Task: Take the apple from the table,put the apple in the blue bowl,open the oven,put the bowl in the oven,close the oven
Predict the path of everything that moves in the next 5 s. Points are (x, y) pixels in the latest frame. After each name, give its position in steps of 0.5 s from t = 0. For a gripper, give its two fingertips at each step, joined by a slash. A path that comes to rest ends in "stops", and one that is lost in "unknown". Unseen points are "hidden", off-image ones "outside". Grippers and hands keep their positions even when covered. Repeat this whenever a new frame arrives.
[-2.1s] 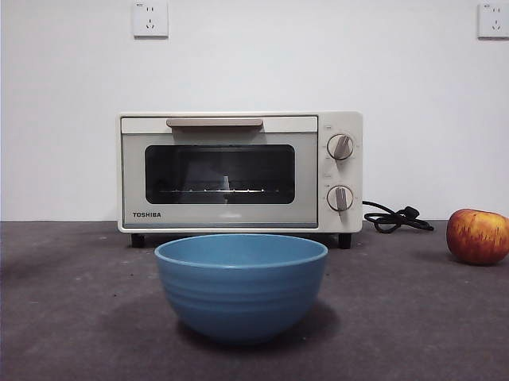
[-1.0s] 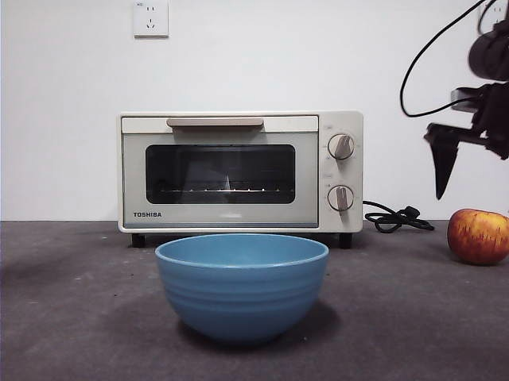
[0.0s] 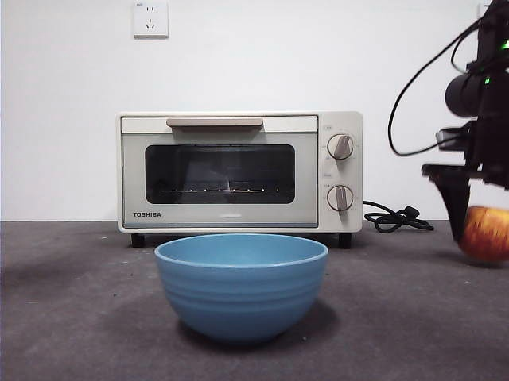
red and yellow apple: (488, 234) (406, 95) (275, 90) (242, 162) (244, 250) (236, 269) stops
oven door with window and handle: (220, 172) (220, 172) (220, 172) (220, 172) (220, 172) (220, 172) (220, 172) (220, 172) (219, 172) (216, 174) (208, 201)
left gripper: outside (1, 119)/(3, 116) (2, 121)/(6, 118) (2, 121)/(6, 118) (3, 121)/(7, 118) (20, 123)/(25, 119) (91, 118)/(96, 114) (180, 82)/(184, 78) (191, 119)/(195, 117) (187, 128)/(191, 125) (173, 202)/(180, 199)
right gripper: (459, 242)/(507, 247) (368, 100)/(434, 113) (227, 96)/(314, 108) (190, 176)/(286, 179) (189, 264)/(288, 261) (209, 220)/(307, 223) (344, 126)/(400, 130) (488, 157)/(507, 163) (489, 156)/(507, 163) (472, 122)/(507, 135) (503, 71)/(507, 86)

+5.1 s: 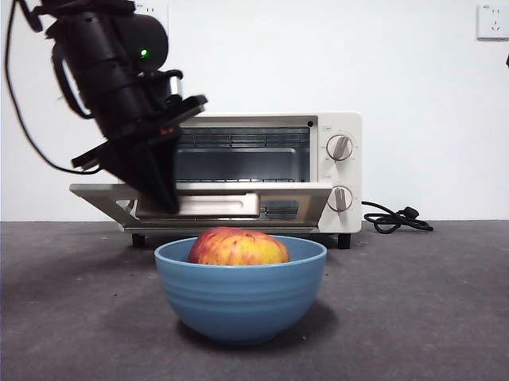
red and yellow apple: (239, 271) (239, 271) (239, 271) (239, 271) (239, 271) (234, 249) (217, 155) (233, 164) (245, 165) (248, 165) (244, 166)
blue bowl: (241, 288) (241, 288) (241, 288) (241, 288) (241, 288) (236, 266) (215, 169) (228, 172) (240, 172) stops
oven door with window and handle: (207, 205) (206, 218) (205, 236) stops
left gripper: (171, 213)/(178, 210) (155, 215)/(161, 211) (119, 157)/(126, 153) (65, 63)/(73, 58) outside outside outside outside outside outside outside
right gripper: (507, 64)/(507, 79) outside outside (364, 163)/(400, 182) (304, 223)/(349, 239) (301, 247)/(314, 251) (272, 159)/(280, 163) (269, 169)/(274, 172) (277, 171)/(280, 174) (279, 171)/(282, 174) (274, 163)/(291, 171)

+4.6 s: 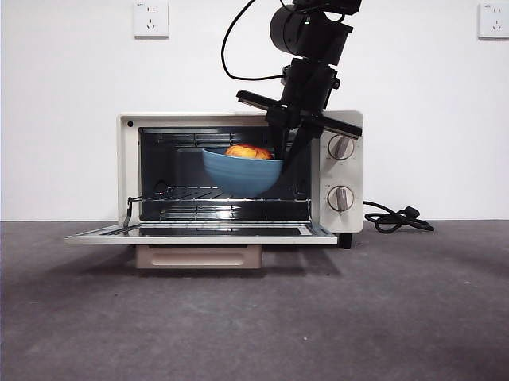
oven door with window and handle: (205, 236) (205, 236) (205, 236) (205, 236) (205, 236) (205, 236) (205, 236) (205, 236) (205, 235) (207, 208) (218, 176)
left gripper: outside outside outside outside outside (20, 150)/(27, 145) (37, 222)/(44, 217) (51, 257)/(57, 252) (66, 258)/(71, 253) (89, 226)/(94, 222) (145, 124)/(148, 121)
right gripper: (278, 171)/(282, 174) (273, 161)/(293, 171) (269, 148)/(304, 161) (279, 108)/(315, 115) (325, 53)/(351, 56) (379, 30)/(392, 30) (427, 42)/(436, 43) (474, 67)/(479, 70) (474, 68)/(480, 71) (468, 65)/(473, 68) (463, 61)/(468, 64)

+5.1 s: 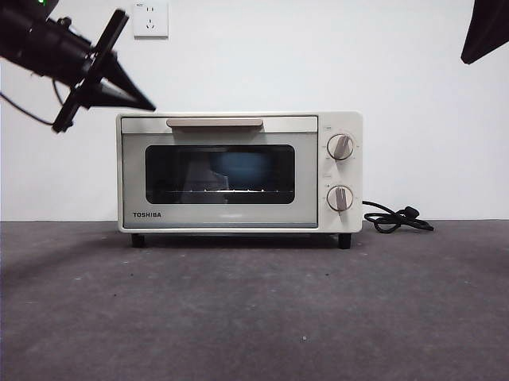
left gripper: (152, 110)/(155, 107) (155, 75)/(160, 71) outside outside outside outside outside outside outside outside outside
right gripper: (462, 60)/(468, 64) (464, 69)/(469, 73) (469, 75)/(475, 79) (470, 75)/(476, 79) (470, 75)/(476, 79) (470, 75)/(476, 79) (470, 75)/(476, 79) (470, 75)/(476, 79) (470, 75)/(477, 79) (472, 74)/(479, 78) outside

